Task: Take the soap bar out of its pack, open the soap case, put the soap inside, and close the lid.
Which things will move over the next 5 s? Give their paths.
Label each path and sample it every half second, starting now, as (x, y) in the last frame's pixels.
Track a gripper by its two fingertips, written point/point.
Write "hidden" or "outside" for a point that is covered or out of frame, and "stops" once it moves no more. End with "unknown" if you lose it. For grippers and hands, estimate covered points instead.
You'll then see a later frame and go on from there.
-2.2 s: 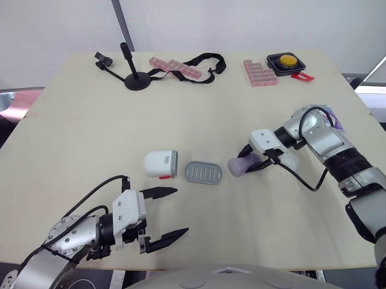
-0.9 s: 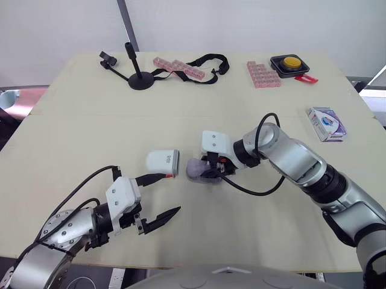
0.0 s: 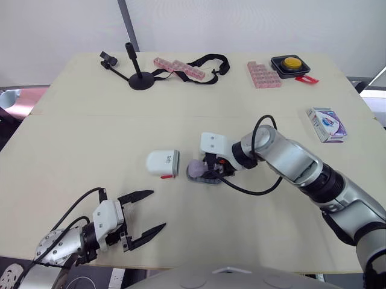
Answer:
left gripper: (154, 191)/(166, 223) (154, 191)/(166, 223) (146, 171)/(159, 200) (151, 156)/(158, 184) (161, 147)/(160, 175) (168, 153)/(164, 180) (169, 151)/(165, 178) (169, 151)/(166, 178) (170, 152)/(166, 179) (172, 154)/(168, 181) (173, 155)/(168, 182)
right gripper: (201, 161)/(201, 176) (201, 163)/(201, 187) (219, 158)/(219, 187) (229, 165)/(231, 198) (236, 174)/(238, 208) (238, 174)/(240, 209) (239, 173)/(241, 207) (238, 166)/(238, 199) (232, 161)/(231, 192) (207, 159)/(206, 187) (205, 162)/(204, 187)

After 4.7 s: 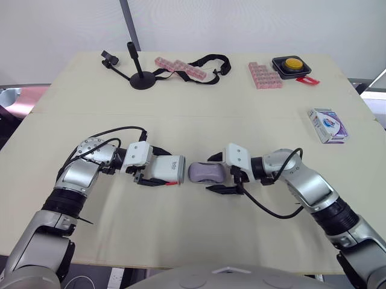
purple soap bar: (206, 172) (207, 172) (211, 171) (233, 167) (240, 166) (233, 166) (223, 164) (217, 162) stops
gray slotted soap tray: (206, 174) (206, 174) (210, 172) (231, 169) (238, 168) (232, 167) (223, 166) (218, 163) stops
white soap case with red latch: (168, 169) (168, 169) (169, 169) (187, 163) (200, 164) (209, 165) (211, 164) (211, 163) stops
white soap case lid: hidden (289, 163) (289, 163) hidden hidden (296, 166) (298, 168) hidden hidden hidden hidden
left gripper: (173, 155)/(168, 182) (173, 155)/(168, 182) (173, 155)/(169, 182) (191, 149)/(189, 177) (203, 150)/(203, 178) (212, 151)/(212, 179) (214, 150)/(214, 178) (214, 149)/(214, 176) stops
right gripper: (207, 160)/(205, 188) (204, 163)/(203, 186) (208, 163)/(208, 183) (231, 158)/(230, 179) (237, 156)/(236, 178) (230, 156)/(230, 178) (228, 152)/(228, 178) (236, 156)/(236, 174) (243, 161)/(243, 170) (239, 161)/(239, 168) (235, 161)/(235, 166)

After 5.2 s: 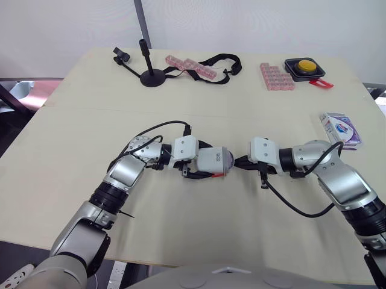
purple soap bar: (215, 160) (211, 157) (215, 147) (224, 153) (226, 157) (226, 157) (226, 156) (227, 156) (231, 160) stops
gray slotted soap tray: (215, 161) (212, 158) (217, 148) (226, 154) (228, 157) (228, 158) (228, 157) (229, 156) (233, 159) stops
white soap case with red latch: (211, 161) (207, 158) (211, 147) (219, 153) (221, 157) (221, 158) (222, 157) (223, 157) (227, 161) (232, 166) (231, 164)
left gripper: (213, 148)/(214, 175) (210, 144)/(211, 172) (214, 132)/(217, 161) (223, 138)/(224, 168) (225, 141)/(226, 172) (226, 142)/(226, 173) (226, 141)/(227, 171) (225, 140)/(227, 170) (224, 140)/(227, 169) (222, 140)/(227, 168) (227, 150)/(232, 181)
right gripper: (233, 161)/(233, 165) (260, 148)/(259, 152) (245, 161)/(240, 168) (236, 160)/(229, 164) (230, 160)/(221, 164) (230, 161)/(220, 165) (230, 160)/(221, 164) (231, 160)/(223, 165) (234, 159)/(230, 171) (236, 157)/(237, 178) (236, 155)/(238, 175)

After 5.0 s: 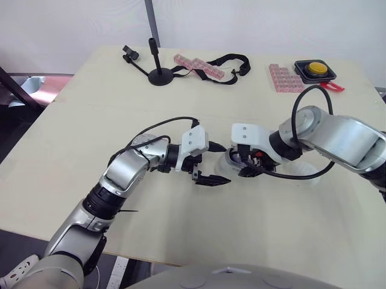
purple soap bar: (233, 162) (232, 160) (233, 163) (234, 163) (234, 163) (234, 163) (234, 163) (233, 163) (229, 163) (224, 169) (223, 175)
gray slotted soap tray: (235, 159) (233, 157) (235, 160) (235, 160) (235, 160) (235, 160) (235, 160) (234, 159) (229, 160) (224, 165) (223, 171)
white soap case with red latch: (231, 164) (230, 162) (232, 164) (232, 165) (232, 165) (232, 165) (232, 165) (231, 164) (227, 165) (223, 169) (223, 175)
white soap case lid: (306, 173) (306, 173) (306, 173) (306, 173) (306, 173) (306, 173) (306, 173) (307, 173) (308, 174) hidden (298, 166)
left gripper: (227, 150)/(232, 181) (230, 147)/(236, 176) (232, 144)/(237, 172) (233, 145)/(238, 175) (231, 152)/(237, 173) (230, 152)/(236, 173) (230, 152)/(236, 173) (229, 151)/(234, 172) (223, 153)/(229, 174) (216, 158)/(223, 180) (217, 164)/(223, 186)
right gripper: (236, 155)/(238, 175) (235, 152)/(237, 171) (235, 155)/(237, 175) (234, 156)/(236, 176) (234, 156)/(236, 176) (234, 156)/(236, 176) (234, 156)/(236, 176) (238, 155)/(238, 178) (246, 160)/(244, 189) (253, 165)/(249, 197) (279, 164)/(269, 192)

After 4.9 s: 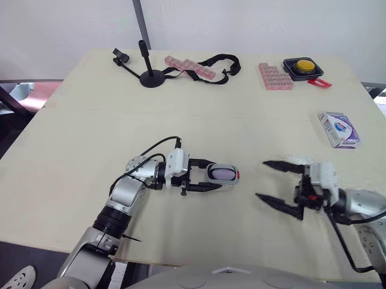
purple soap bar: (223, 175) (224, 175) (224, 175) (226, 173) (227, 172) (227, 171) (227, 171) (227, 169) (227, 168) hidden hidden
gray slotted soap tray: (223, 172) (224, 171) (224, 171) (226, 169) (226, 168) (226, 168) (227, 167) (227, 165) (227, 164) hidden hidden
white soap case with red latch: (223, 175) (224, 175) (224, 175) (225, 174) (226, 172) (226, 172) (226, 172) (227, 170) (227, 167) (229, 163) (229, 163)
white soap case lid: (299, 166) (297, 166) (289, 162) (293, 164) (294, 164) (294, 164) (294, 164) (282, 151) (260, 147) (231, 153) (230, 157)
left gripper: (217, 164)/(223, 186) (218, 163)/(224, 185) (218, 163)/(224, 185) (220, 162)/(226, 184) (220, 161)/(226, 183) (220, 161)/(226, 182) (220, 161)/(227, 182) (221, 159)/(227, 180) (222, 156)/(229, 176) (223, 152)/(231, 171) (223, 152)/(231, 172)
right gripper: (262, 163)/(255, 194) (344, 171)/(322, 185) (355, 176)/(335, 194) (310, 153)/(297, 171) (299, 154)/(287, 171) (298, 156)/(287, 171) (297, 156)/(288, 168) (283, 142)/(278, 158) (260, 136)/(258, 155) (230, 141)/(230, 161) (228, 144)/(228, 165)

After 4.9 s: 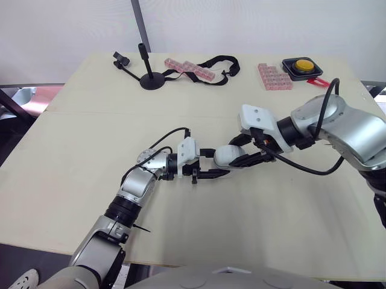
right gripper: (228, 144)/(229, 164) (227, 145)/(228, 166) (229, 146)/(231, 172) (230, 146)/(232, 175) (230, 143)/(232, 171) (231, 140)/(233, 168) (241, 145)/(242, 172) (251, 150)/(251, 170) (246, 148)/(246, 160) (232, 142)/(232, 148) (223, 138)/(223, 140)

